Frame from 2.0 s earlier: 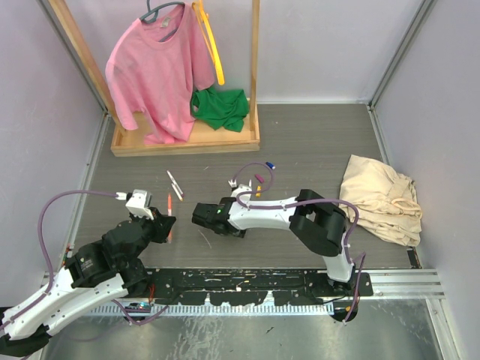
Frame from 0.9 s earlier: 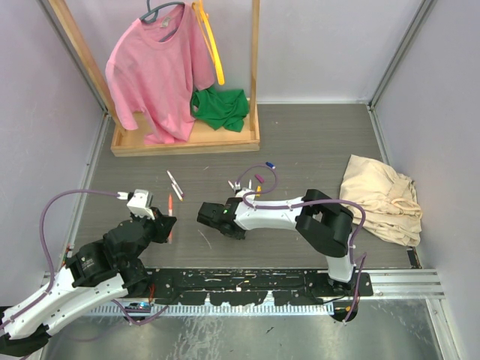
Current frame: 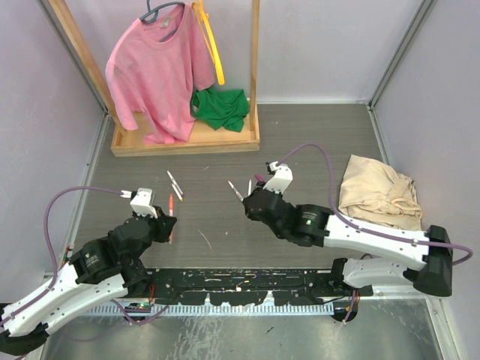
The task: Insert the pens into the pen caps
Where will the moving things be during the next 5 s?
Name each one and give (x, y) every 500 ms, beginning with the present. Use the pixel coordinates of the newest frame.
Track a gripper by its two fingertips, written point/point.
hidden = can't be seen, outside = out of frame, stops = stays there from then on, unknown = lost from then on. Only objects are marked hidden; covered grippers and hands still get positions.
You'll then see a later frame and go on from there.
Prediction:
orange pen: (171, 219) (167, 217) (176, 216) (190, 214) (225, 213) (249, 215) stops
translucent pen cap: hidden hidden hidden (278, 196) (282, 193) (276, 188) (268, 186) (265, 184) (264, 184) stops
robot's left gripper: (172, 217)/(175, 217) (169, 215)/(171, 215) (175, 214)/(177, 215) (189, 211)/(191, 211) (234, 210)/(236, 212) (255, 214)/(256, 216) stops
robot's right gripper: (245, 201)/(248, 201) (249, 187)/(252, 187) (251, 189)/(254, 188) (268, 202)/(270, 202) (279, 196)/(280, 195) (268, 191)/(270, 190) (265, 186)/(266, 184) (263, 184)/(264, 184) stops

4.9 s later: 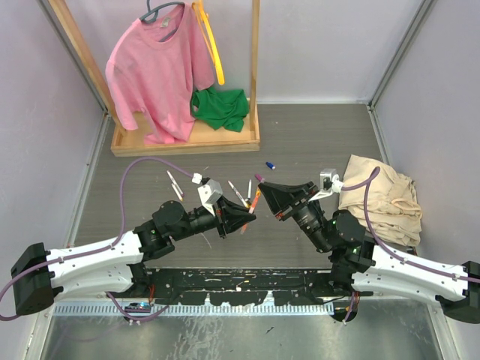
orange pen: (251, 213) (251, 213) (249, 214) (248, 214) (247, 214) (247, 213) (247, 212) (247, 212) (245, 215) (241, 226) (234, 235)
translucent pen cap: (262, 182) (260, 184) (258, 188) (256, 192) (253, 196) (253, 194) hidden hidden hidden (247, 211) (241, 222)
robot's left gripper: (254, 212)/(255, 214) (254, 211)/(255, 214) (253, 212)/(254, 215) (251, 214)/(252, 216) (250, 213)/(251, 215) (250, 212)/(252, 214) (251, 211)/(252, 213) (251, 211)/(252, 213) (249, 211)/(251, 214) (244, 221)/(245, 223) (238, 228)/(239, 230)
robot's right gripper: (259, 183)/(261, 182) (258, 185)/(259, 184) (255, 190)/(256, 189) (253, 195)/(255, 194) (248, 202)/(253, 199) (254, 200)/(266, 191) (244, 183)/(259, 177) (246, 186)/(253, 183) (248, 188)/(250, 187) (244, 204)/(246, 204) (239, 214)/(241, 213)

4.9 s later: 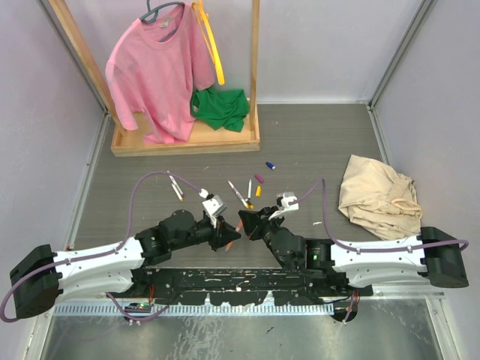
orange pen: (234, 235) (233, 234) (238, 219) (236, 204) (224, 202) (209, 204) (203, 206) stops
translucent pen cap: (241, 222) (240, 220) (241, 201) (238, 183) hidden hidden hidden hidden (204, 191) stops
robot's left gripper: (238, 229)/(239, 230) (236, 226)/(237, 228) (243, 214)/(244, 216) (244, 195)/(245, 197) (222, 194)/(224, 195) (204, 198)/(207, 198) (202, 201)/(204, 201) (199, 204)/(204, 204) (196, 192)/(203, 192) (175, 183)/(182, 182) (169, 186)/(177, 183)
robot's right gripper: (240, 214)/(242, 213) (236, 214)/(239, 213) (240, 198)/(243, 197) (243, 187)/(258, 181) (262, 211)/(276, 206) (255, 218)/(270, 215) (255, 219)/(271, 217) (260, 219)/(276, 216) (262, 220)/(279, 218) (262, 224)/(281, 221) (263, 225)/(281, 221)

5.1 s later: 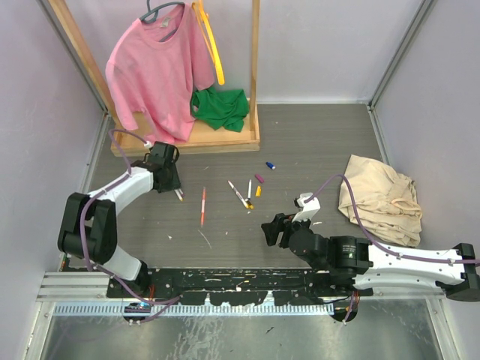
white pen with yellow end: (177, 192) (177, 192) (175, 193) (171, 184) (188, 185) (218, 199) (229, 204) (231, 205) (231, 206) (230, 206) (224, 212)
robot's left gripper: (169, 189)/(177, 187) (172, 192)/(177, 191) (173, 193)/(177, 192) (171, 189)/(173, 188) (187, 178)/(189, 178) (221, 198)/(223, 199) (230, 203)/(232, 204) (230, 206)/(232, 206) (231, 205)/(235, 207) (237, 206)/(238, 206) (229, 210)/(231, 210)
robot's right gripper: (263, 225)/(281, 221) (263, 225)/(281, 221) (263, 225)/(281, 222) (263, 225)/(281, 222) (250, 227)/(267, 221) (231, 220)/(244, 213) (224, 219)/(235, 215) (228, 215)/(230, 214) (227, 216)/(229, 215) (228, 216)/(230, 215) (242, 213)/(253, 209)

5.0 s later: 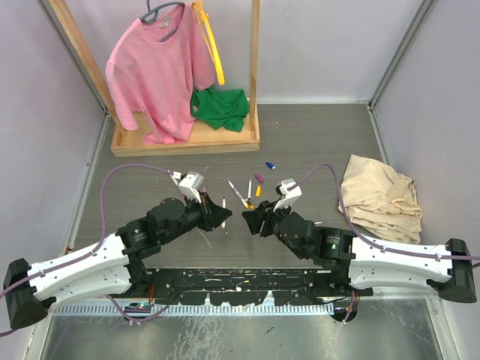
yellow pen cap: (258, 191) (258, 191) hidden hidden hidden hidden (260, 185) hidden hidden hidden (261, 245)
robot's right gripper: (244, 211)/(256, 208) (263, 191)/(274, 191) (260, 193)/(268, 192) (252, 190)/(260, 189) (255, 191)/(262, 190) (261, 192)/(263, 191) (259, 193)/(261, 192) (254, 233)/(254, 230) (261, 248)/(259, 244) (257, 243)/(253, 233) (249, 228)/(254, 214)

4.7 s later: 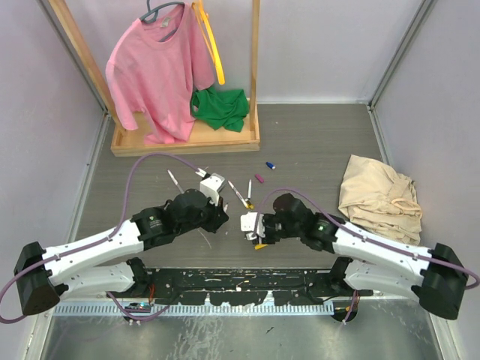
yellow pen cap: (261, 245) (261, 245) (261, 245) hidden hidden hidden hidden (260, 244) (261, 238) (262, 233) (264, 234)
robot's right gripper: (252, 236)/(251, 225) (250, 218)/(260, 207) (259, 209)/(274, 211) (259, 231)/(274, 239) (252, 239)/(266, 248) (252, 243)/(263, 251) (256, 243)/(265, 251) (262, 243)/(265, 246) (270, 232)/(274, 234) (266, 227)/(276, 228) (258, 225)/(270, 224)

